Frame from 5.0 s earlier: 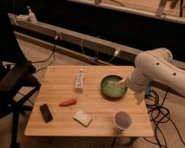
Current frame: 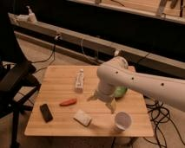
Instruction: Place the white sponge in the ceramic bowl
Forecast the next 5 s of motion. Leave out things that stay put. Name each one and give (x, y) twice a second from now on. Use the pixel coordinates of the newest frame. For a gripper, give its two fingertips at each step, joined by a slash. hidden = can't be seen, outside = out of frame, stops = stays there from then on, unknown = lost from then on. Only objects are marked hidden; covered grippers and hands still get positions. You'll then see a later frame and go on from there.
robot's right gripper: (111, 114)/(91, 102) (105, 114)/(93, 107) (101, 116)/(88, 109) (101, 117)/(89, 111) (98, 116)/(86, 111) (97, 118)/(85, 113) (96, 118)/(84, 113) (91, 119)/(79, 114) (91, 121)/(79, 116) stops

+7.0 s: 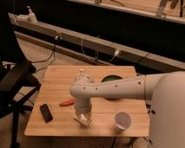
robot's right gripper: (89, 122)/(77, 118) (88, 122)/(76, 118) (93, 122)/(74, 115) (94, 121)/(75, 113) (94, 123)/(78, 116) (90, 123)/(79, 119) (91, 123)/(80, 119) (90, 123)/(81, 119) (91, 123)/(81, 119) (89, 122)/(83, 120) (91, 123)/(83, 119)

